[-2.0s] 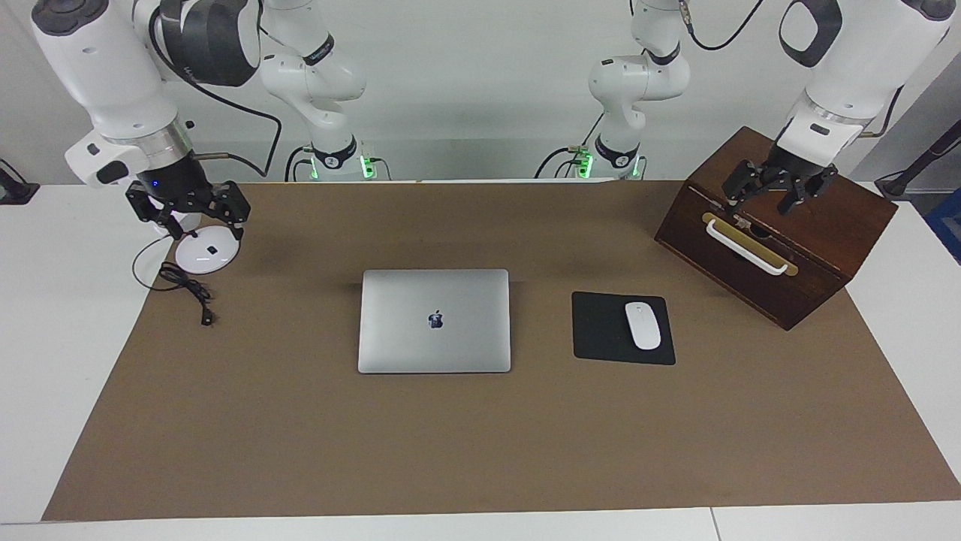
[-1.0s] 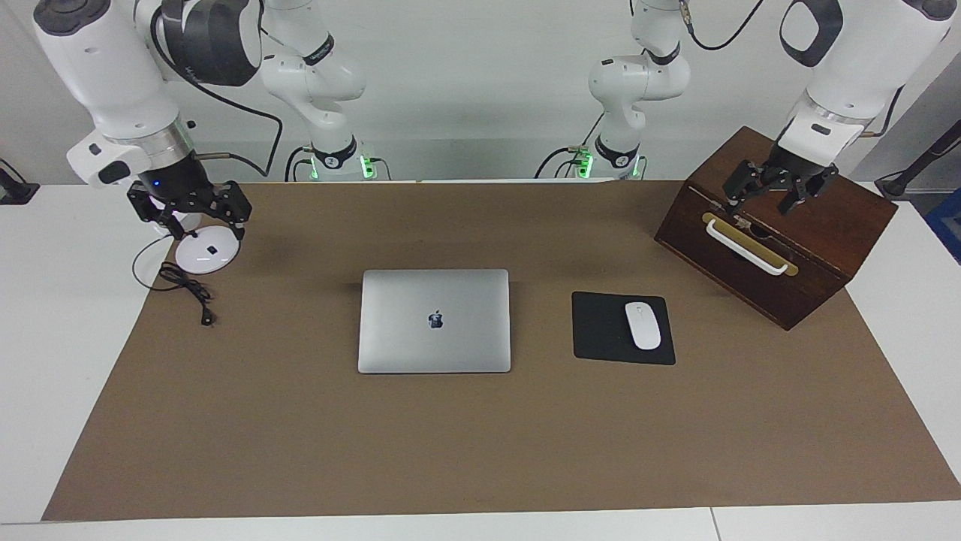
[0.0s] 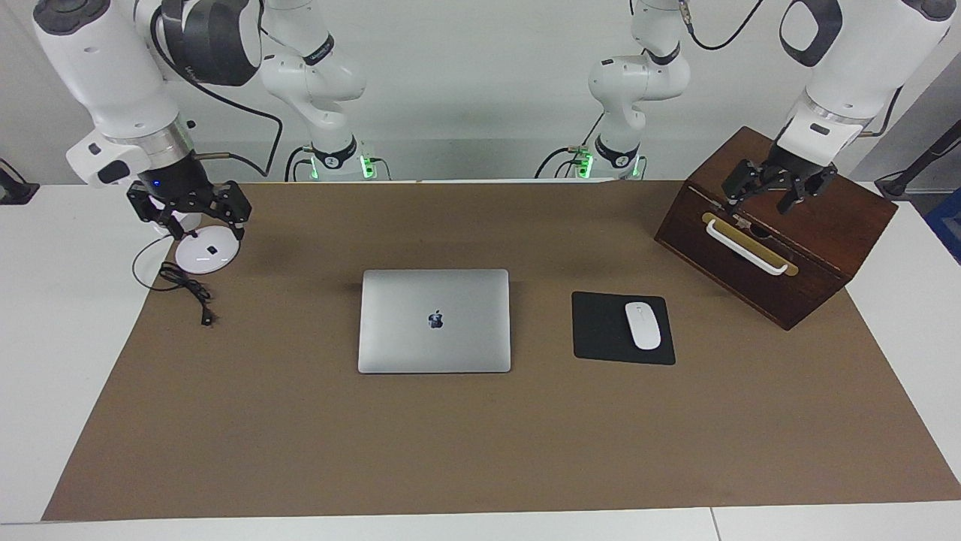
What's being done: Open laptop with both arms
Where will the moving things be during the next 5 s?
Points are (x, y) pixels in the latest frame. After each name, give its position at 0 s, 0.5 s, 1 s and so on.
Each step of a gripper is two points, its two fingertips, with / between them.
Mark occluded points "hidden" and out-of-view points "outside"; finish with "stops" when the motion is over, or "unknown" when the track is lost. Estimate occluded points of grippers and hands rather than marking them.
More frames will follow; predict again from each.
robot's left gripper: (733, 210)/(781, 208) (733, 207)/(781, 205) (747, 211)/(758, 210) (748, 219)/(749, 219) (718, 236)/(719, 236) (680, 247)/(681, 247) (635, 263)/(636, 263) (591, 271)/(592, 271) (555, 276)/(556, 277) (527, 267)/(527, 267) (515, 271)/(515, 271)
robot's right gripper: (182, 236)/(238, 236) (181, 236)/(238, 236) (183, 246)/(239, 246) (208, 257)/(259, 255) (236, 238)/(282, 234) (274, 228)/(312, 218) (326, 228)/(357, 214) (368, 219)/(394, 205) (392, 215)/(413, 205) (402, 217)/(420, 210) (411, 223)/(429, 220)

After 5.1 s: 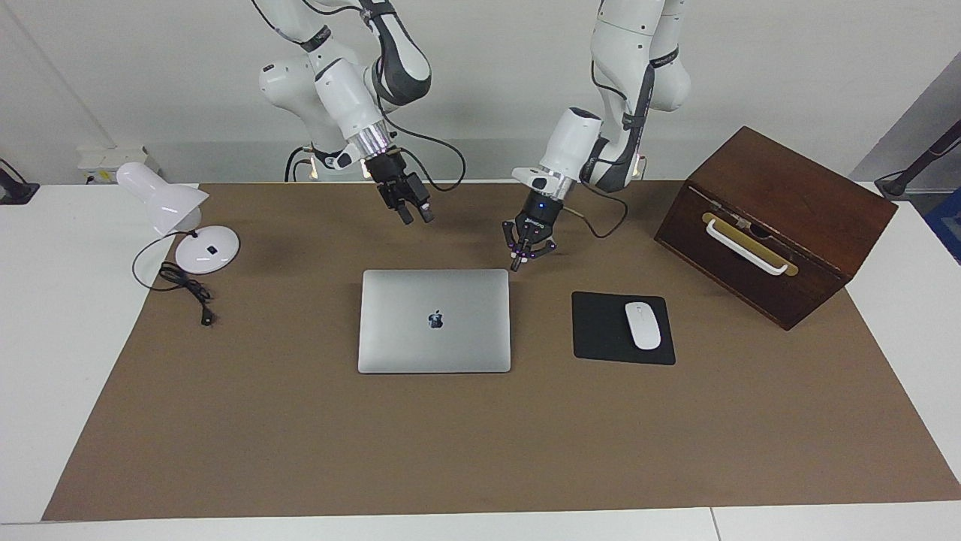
robot's left gripper: (514, 272)/(514, 272) (501, 286)/(502, 286) (498, 294)/(498, 294) stops
robot's right gripper: (411, 224)/(429, 221) (414, 231)/(433, 232) (416, 236)/(434, 236) (418, 239)/(437, 240) (413, 251)/(433, 253) (414, 257)/(434, 259) (413, 264)/(432, 267) (414, 271)/(433, 275) (417, 275)/(435, 279) (422, 278)/(441, 280) (430, 284)/(449, 287)

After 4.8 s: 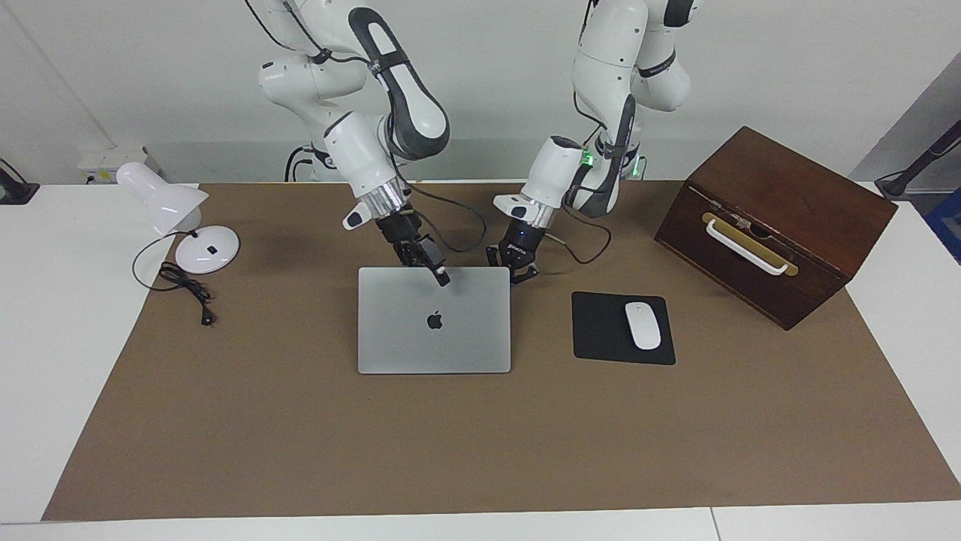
robot's right gripper: (426, 281)/(445, 284) (433, 287)/(452, 289) (441, 291)/(461, 293) (444, 293)/(463, 294) (445, 299)/(464, 300) (447, 305)/(465, 307) (446, 313)/(463, 314) (445, 319)/(462, 320) (444, 323)/(461, 322) (440, 329)/(458, 328) (434, 336)/(452, 334)

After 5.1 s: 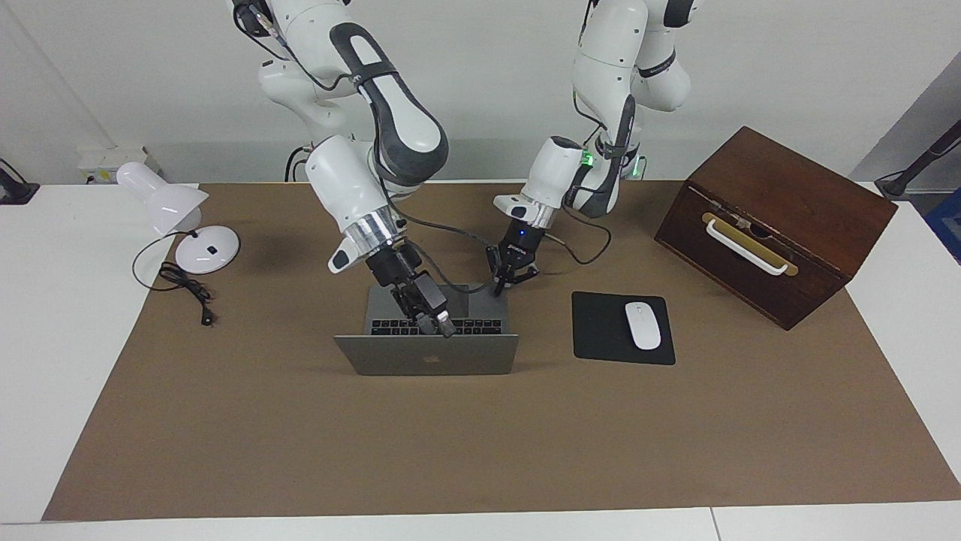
robot's left gripper: (497, 296)/(498, 296) (497, 296)/(498, 296) (497, 296)/(498, 296) (497, 298)/(497, 298) (489, 305)/(489, 305) (491, 297)/(491, 298) (505, 290)/(505, 290) (545, 290)/(546, 290) (614, 282)/(614, 282) (686, 245)/(687, 245) (756, 219)/(757, 219)
robot's right gripper: (433, 337)/(451, 334) (433, 338)/(450, 336) (475, 321)/(490, 319) (493, 310)/(518, 313) (471, 273)/(505, 285) (368, 220)/(415, 226) (236, 174)/(294, 172) (164, 177)/(225, 173) (191, 195)/(246, 194) (207, 193)/(259, 193) (224, 196)/(278, 192)

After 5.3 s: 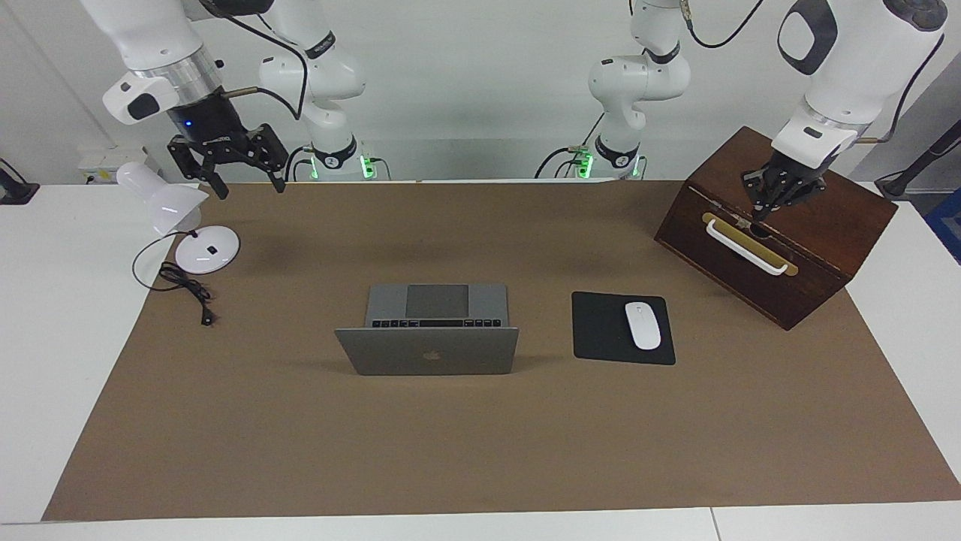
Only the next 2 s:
robot's left gripper: (759, 216)/(759, 216) (751, 211)/(786, 211) (729, 211)/(778, 207) (728, 210)/(777, 206) (731, 199)/(780, 195)
robot's right gripper: (228, 195)/(281, 189) (207, 202)/(260, 197) stops

